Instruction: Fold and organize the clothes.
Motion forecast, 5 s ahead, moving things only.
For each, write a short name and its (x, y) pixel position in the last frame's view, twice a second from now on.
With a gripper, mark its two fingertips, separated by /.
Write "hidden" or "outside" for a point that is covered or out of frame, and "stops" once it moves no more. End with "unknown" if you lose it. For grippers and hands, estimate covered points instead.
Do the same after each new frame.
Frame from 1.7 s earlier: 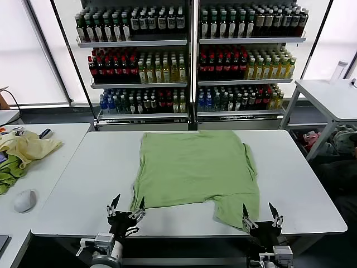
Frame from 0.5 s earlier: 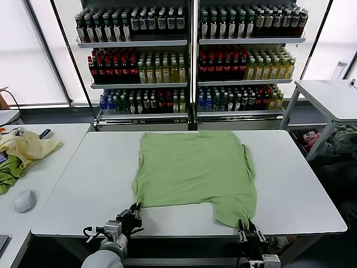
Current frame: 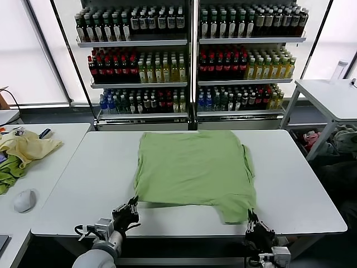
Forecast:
green shirt: (196, 170) (195, 166) (194, 161) (193, 157) (193, 157) (194, 157) (194, 157) (194, 159) (194, 169) (195, 183) (195, 189)
robot's left gripper: (136, 197)/(137, 197) (136, 184)/(138, 185) (141, 170)/(142, 171) (140, 167)/(141, 167) (131, 167)/(142, 171) (129, 173)/(148, 178) (135, 176)/(143, 177) (138, 178)/(140, 179) (135, 190)/(136, 190) (127, 208)/(130, 209) (112, 198)/(129, 201)
robot's right gripper: (254, 206)/(252, 206) (256, 178)/(254, 179) (250, 161)/(248, 161) (243, 158)/(240, 159) (255, 164)/(240, 167) (262, 173)/(242, 175) (253, 175)/(244, 175) (250, 178)/(248, 178) (253, 192)/(251, 192) (263, 205)/(256, 205) (272, 185)/(251, 186)

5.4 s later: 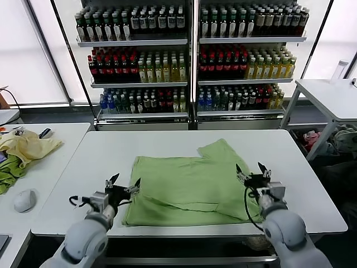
green shirt: (194, 189) (194, 189) (193, 188) (193, 188) (193, 189) (192, 190) (193, 194) (193, 199) (194, 202) (194, 202) (173, 199)
robot's left gripper: (117, 177)/(139, 181) (126, 162)/(145, 165) (130, 162)/(148, 164) (138, 165)/(148, 166) (141, 168)/(142, 168) (139, 167)/(140, 167) (137, 170)/(138, 170) (137, 187)/(138, 188) (134, 189)/(140, 191) (121, 189)/(140, 192) (125, 199)/(137, 199)
robot's right gripper: (258, 162)/(237, 164) (248, 148)/(229, 149) (243, 148)/(226, 148) (234, 152)/(224, 152) (229, 154)/(228, 154) (232, 150)/(231, 150) (240, 157)/(239, 157) (251, 176)/(249, 176) (257, 186)/(251, 186) (266, 189)/(246, 188) (267, 190)/(246, 189)

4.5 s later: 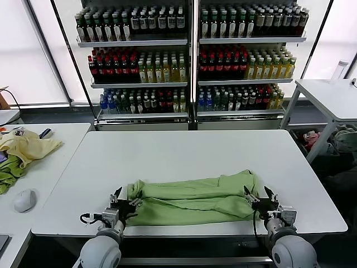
green shirt: (194, 202) (173, 199) (152, 196) (138, 193) (148, 193) (158, 192) stops
robot's left gripper: (121, 189)/(140, 192) (125, 199)/(137, 199) (121, 198)/(123, 198) (74, 175)/(76, 175) (111, 164)/(112, 163) (157, 170)/(159, 170) (176, 173)/(186, 173) (148, 175)/(168, 175) (121, 184)/(140, 183) (132, 193)/(142, 190) (137, 186)/(138, 186)
robot's right gripper: (266, 189)/(246, 188) (267, 190)/(246, 189) (270, 187)/(248, 186) (269, 183)/(247, 182) (273, 182)/(250, 181) (274, 181)/(251, 180) (273, 181)/(250, 180) (271, 180)/(249, 179) (272, 181)/(250, 179) (274, 181)/(252, 180) (275, 182)/(253, 180)

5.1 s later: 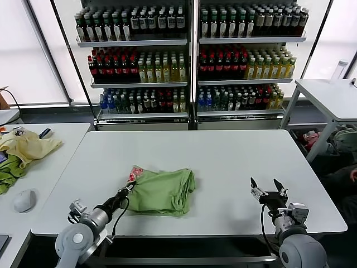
green shirt: (160, 192) (133, 184) (106, 176) (116, 174) (152, 176) (152, 176) (152, 176) (152, 175) (164, 171) (180, 165) (195, 160)
robot's left gripper: (136, 185)/(137, 184) (94, 168)/(95, 168) (74, 149)/(75, 148) (138, 168)/(139, 168) (174, 163)/(182, 165) (151, 155)/(171, 158) (99, 162)/(122, 161) (85, 162)/(110, 162) (85, 163)/(110, 162) (92, 165)/(116, 165) (94, 166)/(118, 166)
robot's right gripper: (276, 182)/(253, 180) (276, 178)/(253, 177) (272, 177)/(249, 176) (273, 177)/(250, 175) (272, 173)/(249, 171) (238, 166)/(217, 166) (192, 169)/(173, 169) (182, 173)/(169, 173) (195, 164)/(192, 165) (216, 146)/(213, 148) (238, 141)/(225, 146)

